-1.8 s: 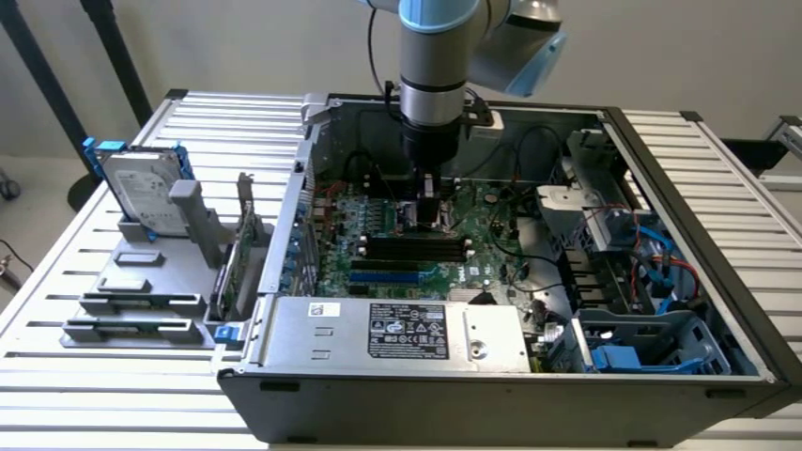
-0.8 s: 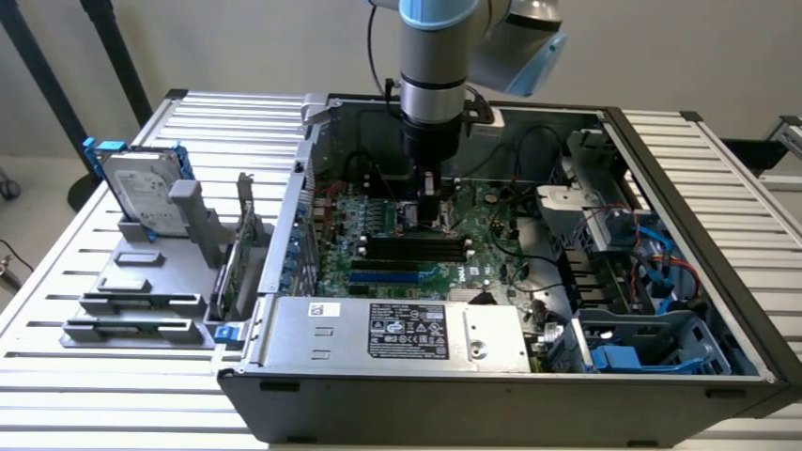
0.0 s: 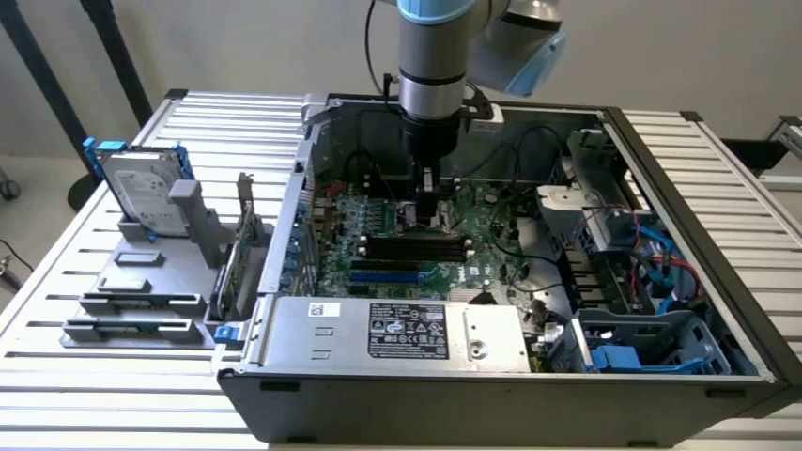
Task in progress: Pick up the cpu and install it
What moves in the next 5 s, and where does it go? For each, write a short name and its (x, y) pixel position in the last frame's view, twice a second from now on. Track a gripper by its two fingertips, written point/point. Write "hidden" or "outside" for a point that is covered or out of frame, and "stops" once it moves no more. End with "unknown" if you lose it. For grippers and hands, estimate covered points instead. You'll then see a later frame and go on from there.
gripper: (423, 224)/(422, 199) (419, 219)/(418, 200) (412, 214)/(411, 204) (401, 208)/(401, 208) (399, 207)/(399, 207) (399, 207)/(399, 207) (399, 207)/(399, 207) (401, 207)/(401, 206) (415, 202)/(415, 202) (431, 196)/(431, 195) (448, 188)/(448, 188)

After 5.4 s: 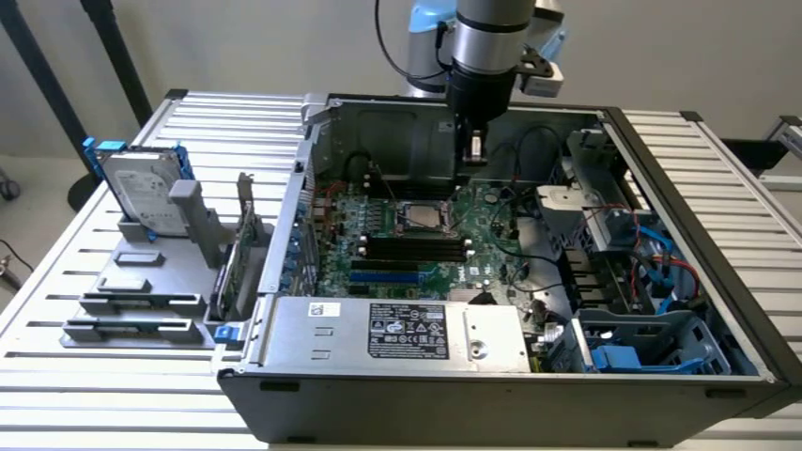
metal CPU socket load plate: (461, 199) (461, 199) (461, 199) (459, 199) (456, 198) (454, 198) (449, 199) (436, 202) (424, 215) stops
gripper: (462, 183)/(462, 183) (477, 183)/(477, 183) (488, 186)/(488, 185) (487, 190)/(487, 190) (484, 192)/(484, 192) (473, 192)/(473, 192) (462, 192)/(462, 192) (449, 192)/(449, 192) (436, 193)/(436, 193) (431, 195)/(431, 194) (422, 195)/(422, 195)

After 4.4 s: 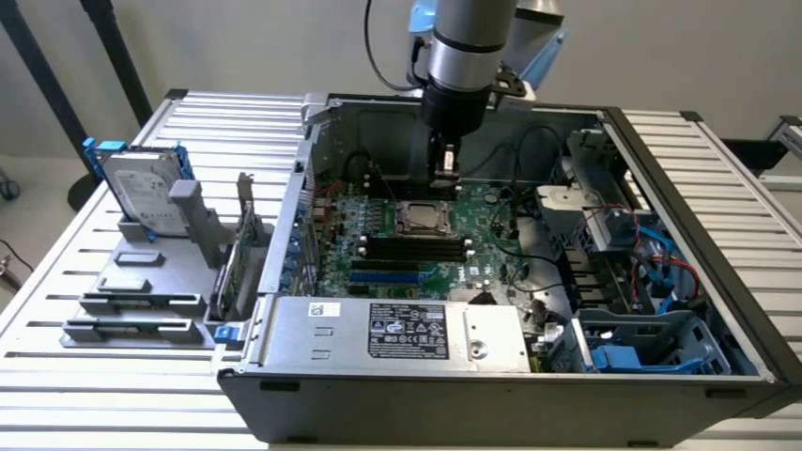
gripper: (432, 194)/(432, 194) (424, 195)/(424, 195) (411, 195)/(411, 195) (395, 194)/(395, 194) (394, 194)/(394, 194) (394, 194)/(394, 194) (394, 194)/(394, 194) (385, 195)/(385, 194) stops

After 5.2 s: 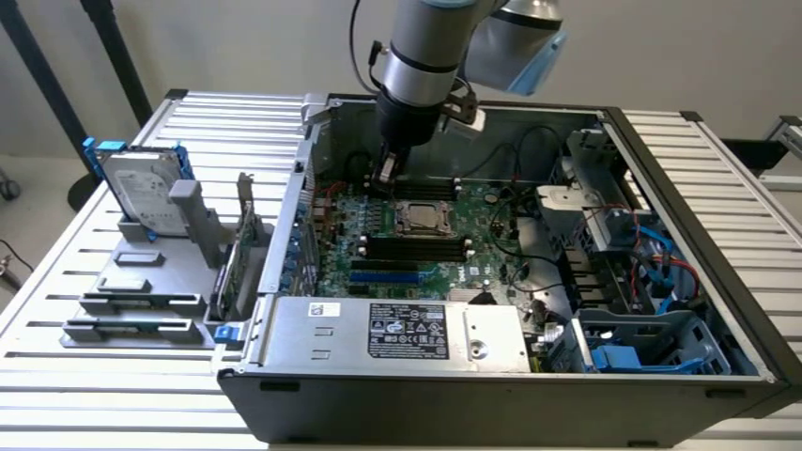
gripper: (383, 197)/(383, 197) (381, 194)/(381, 194) (380, 192)/(381, 192) (380, 190)/(380, 190) (377, 187)/(378, 187) (377, 186)/(377, 186) (377, 186)/(378, 186) (375, 186)/(375, 185) stops

